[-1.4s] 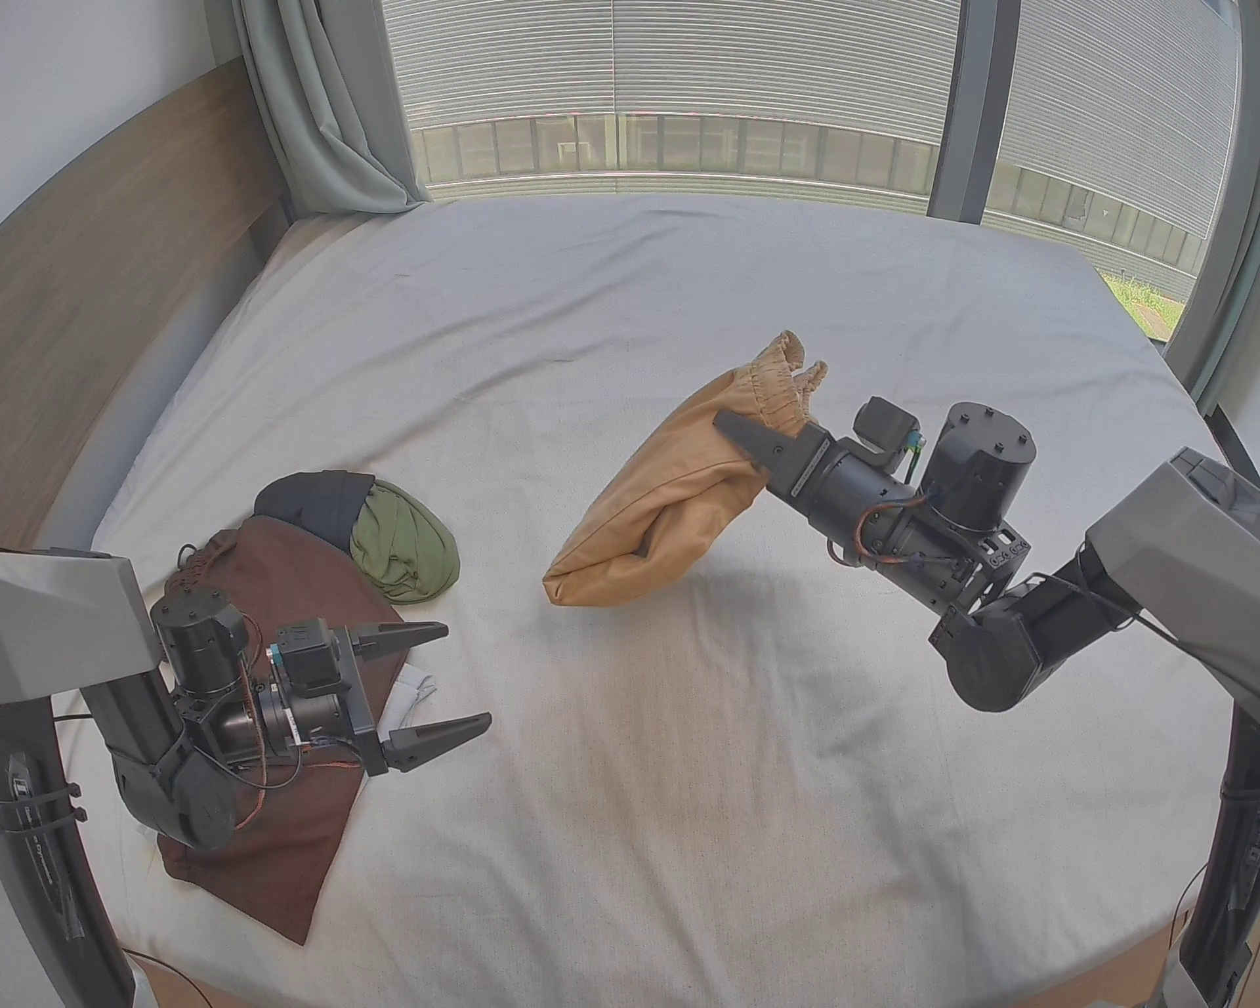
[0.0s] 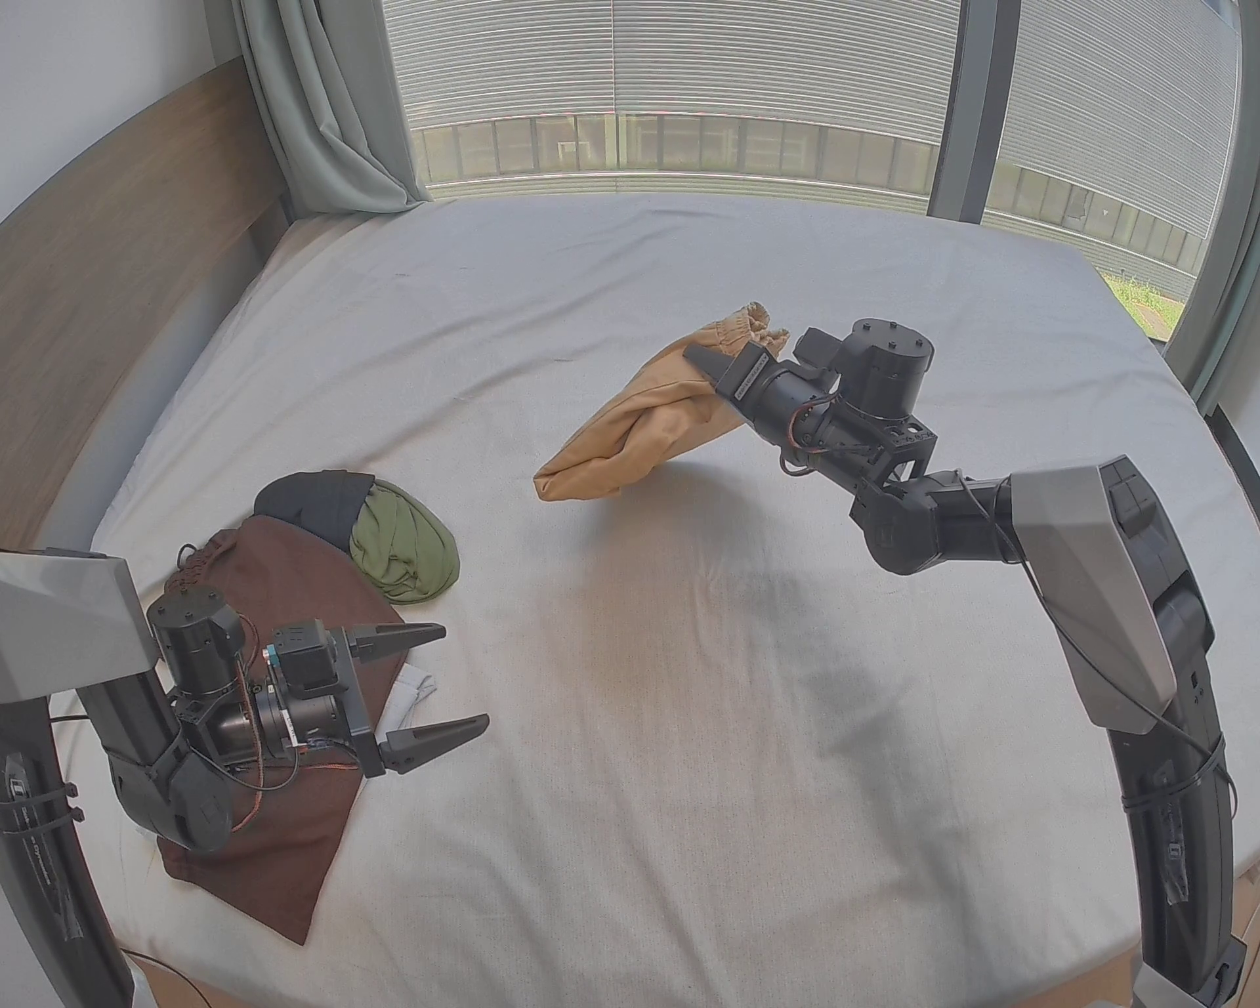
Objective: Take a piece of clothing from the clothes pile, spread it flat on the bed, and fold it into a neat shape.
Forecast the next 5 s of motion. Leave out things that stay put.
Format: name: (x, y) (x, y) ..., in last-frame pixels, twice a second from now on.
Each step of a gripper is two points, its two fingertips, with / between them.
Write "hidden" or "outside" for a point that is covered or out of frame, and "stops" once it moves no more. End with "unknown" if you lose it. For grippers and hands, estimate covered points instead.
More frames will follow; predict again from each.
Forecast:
tan shorts: (659, 411) (663, 455) (666, 499) (673, 529) (682, 537) stops
robot's right gripper: (690, 350)/(698, 358) (686, 413)/(695, 420) (697, 475)/(706, 481) (730, 535)/(739, 540) (739, 555)/(747, 560) (726, 542)/(777, 575) (780, 509)/(832, 544) (760, 453)/(816, 491) (721, 462)/(779, 496) (718, 497)/(774, 528) (717, 524)/(773, 553)

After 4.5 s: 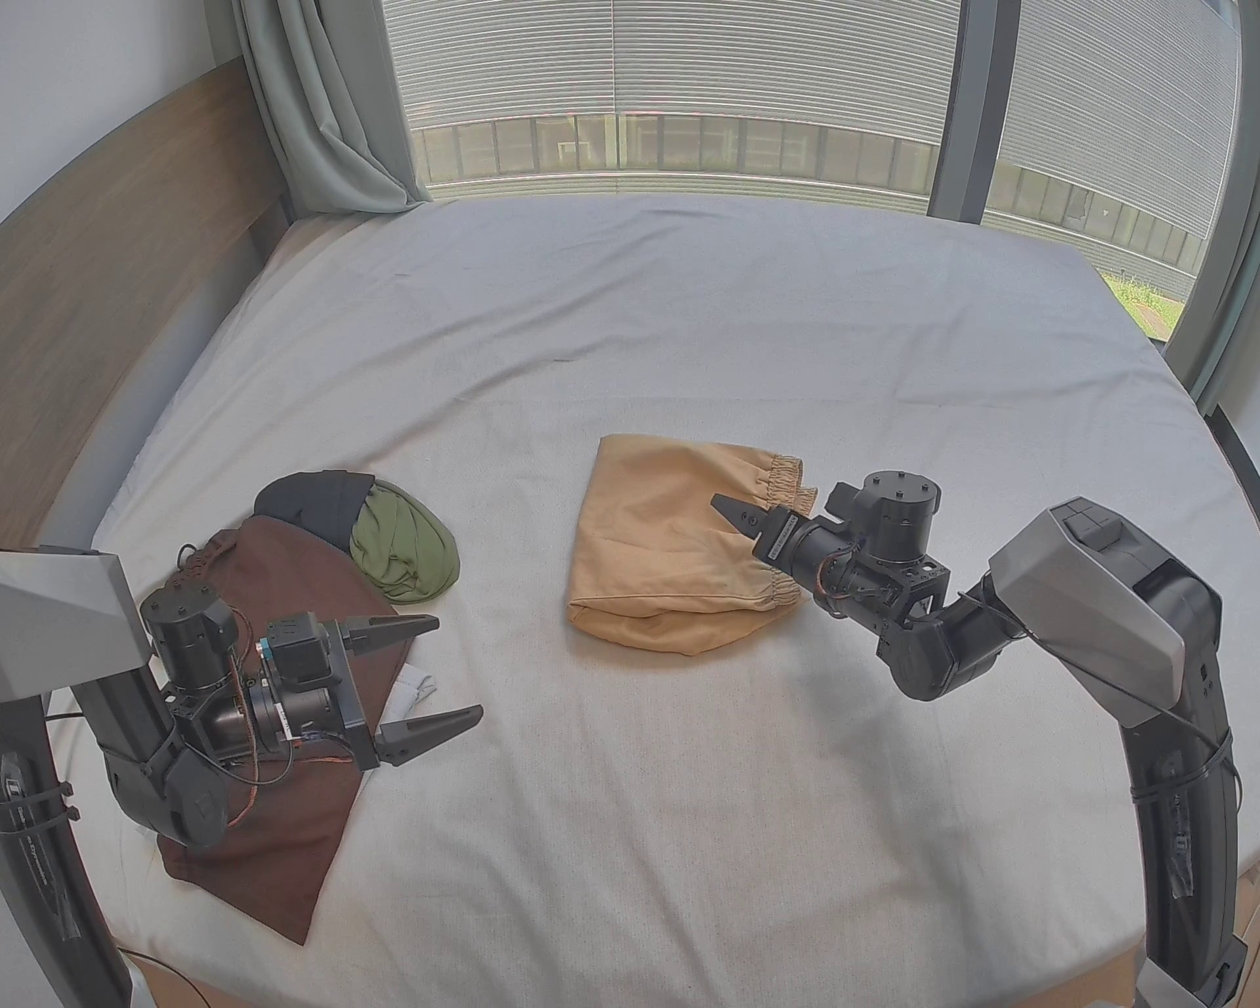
robot's left gripper: (438, 626)/(479, 712) (438, 627)/(479, 713) (441, 628)/(482, 715) (466, 630)/(504, 731) (513, 682)/(541, 831) (417, 642)/(478, 843) (246, 682)/(309, 858) (157, 835)/(234, 986) (102, 848)/(194, 937) (64, 837)/(158, 907) (54, 844)/(142, 891)
robot's right gripper: (718, 497)/(774, 528) (717, 524)/(773, 553) (726, 491)/(785, 524) (781, 480)/(853, 499) (955, 472)/(1032, 457) (1146, 575)/(1206, 529) (1226, 691)/outside (1180, 842)/(1245, 765) (1177, 859)/(1248, 789) (1191, 840)/(1254, 798) (1187, 843)/(1253, 798)

